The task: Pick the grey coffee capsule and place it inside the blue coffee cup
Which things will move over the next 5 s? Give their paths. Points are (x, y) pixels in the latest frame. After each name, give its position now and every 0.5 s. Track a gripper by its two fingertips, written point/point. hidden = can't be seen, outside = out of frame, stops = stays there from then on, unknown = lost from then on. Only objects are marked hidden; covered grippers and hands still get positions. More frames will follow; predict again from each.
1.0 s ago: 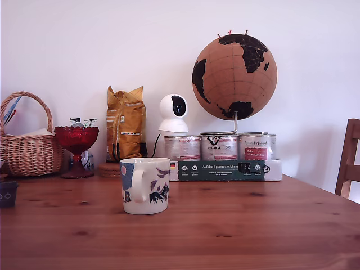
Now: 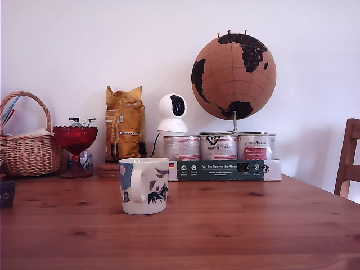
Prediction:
grey coffee capsule: (4, 195) (4, 195) (4, 195) (4, 195) (16, 191) (61, 158) (127, 124) (142, 133) hidden hidden hidden
gripper: outside outside outside/(5, 183) outside/(24, 188) (18, 188)/(32, 187) (60, 141)/(69, 135) (142, 96)/(150, 91) (153, 128)/(163, 126) (147, 137)/(161, 135) (123, 90)/(127, 90) (34, 47)/(35, 47)

